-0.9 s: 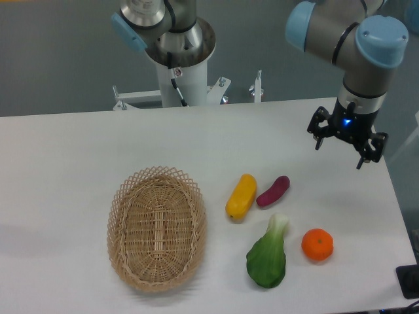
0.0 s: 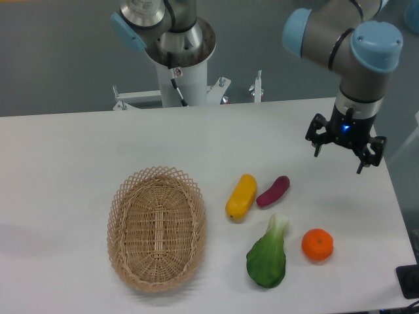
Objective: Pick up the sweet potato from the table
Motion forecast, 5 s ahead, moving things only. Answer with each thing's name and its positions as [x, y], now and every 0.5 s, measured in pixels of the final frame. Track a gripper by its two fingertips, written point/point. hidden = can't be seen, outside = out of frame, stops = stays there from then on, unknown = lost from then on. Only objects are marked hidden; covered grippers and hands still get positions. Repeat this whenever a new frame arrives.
purple sweet potato: [273, 192] [273, 192] [273, 192] [273, 192] [273, 192] [273, 192] [273, 192] [276, 190] [286, 186] [291, 183] [288, 182]
gripper: [359, 168]/[320, 153] [337, 177]/[302, 160] [314, 173]/[284, 153] [301, 176]/[274, 156] [297, 185]/[269, 167] [291, 189]/[264, 171] [290, 190]/[271, 177] [289, 190]/[274, 180] [298, 191]/[284, 182] [311, 179]/[299, 171] [303, 182]/[289, 175]

